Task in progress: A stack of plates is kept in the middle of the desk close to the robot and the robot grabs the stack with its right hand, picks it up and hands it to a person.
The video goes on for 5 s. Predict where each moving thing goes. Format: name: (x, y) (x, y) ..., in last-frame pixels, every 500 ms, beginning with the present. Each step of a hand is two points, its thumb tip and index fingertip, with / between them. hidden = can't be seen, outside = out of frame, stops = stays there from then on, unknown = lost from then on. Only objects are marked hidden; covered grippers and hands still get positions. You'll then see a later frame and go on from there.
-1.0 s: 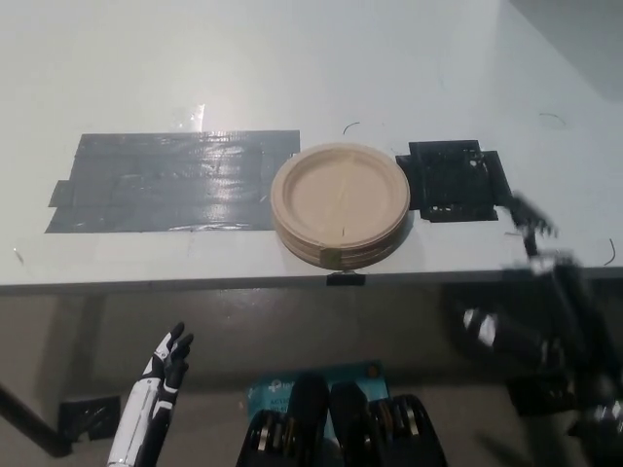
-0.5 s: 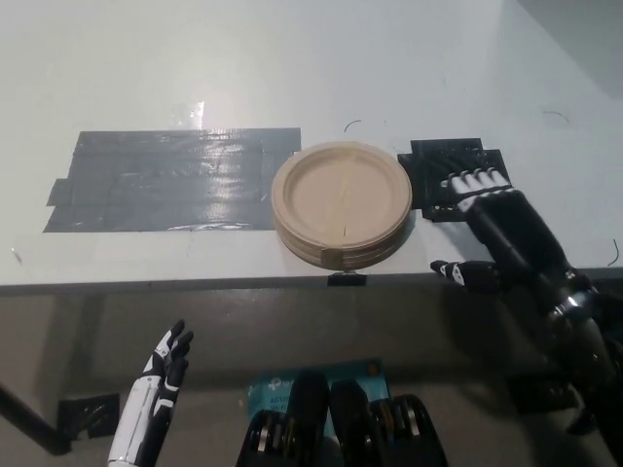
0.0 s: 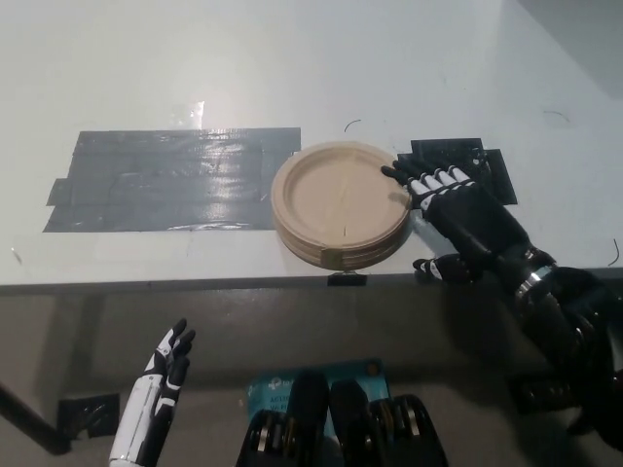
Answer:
stack of tan plates: (341, 205) (341, 205) (341, 205) (341, 205) (324, 194) (343, 169) (358, 155) (349, 108) (350, 108) (346, 87) hidden
left robot hand: (184, 356)/(183, 320) (185, 354)/(184, 317) (187, 350)/(186, 314) (189, 349)/(189, 313) (193, 340)/(192, 302) (193, 335)/(193, 298) (194, 328)/(194, 291) (190, 325)/(193, 289) (192, 330)/(196, 292) stops
right robot hand: (414, 264)/(382, 169) (401, 264)/(367, 178) (392, 258)/(358, 171) (387, 256)/(349, 173) (370, 243)/(336, 191) (374, 230)/(357, 171) (361, 207)/(367, 161) (356, 186)/(361, 125) (350, 169)/(356, 115) (338, 145)/(344, 76) (335, 166)/(340, 53)
human hand: outside outside outside outside outside outside outside (346, 41)/(317, 90) (371, 67)/(342, 98) (355, 55)/(334, 77) outside

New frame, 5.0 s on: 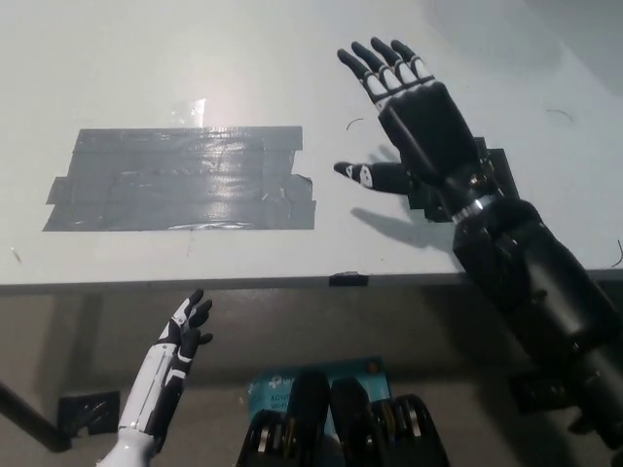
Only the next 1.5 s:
right robot hand: (335, 166)/(340, 53) (362, 270)/(386, 143) (414, 397)/(492, 317) (399, 413)/(458, 333)

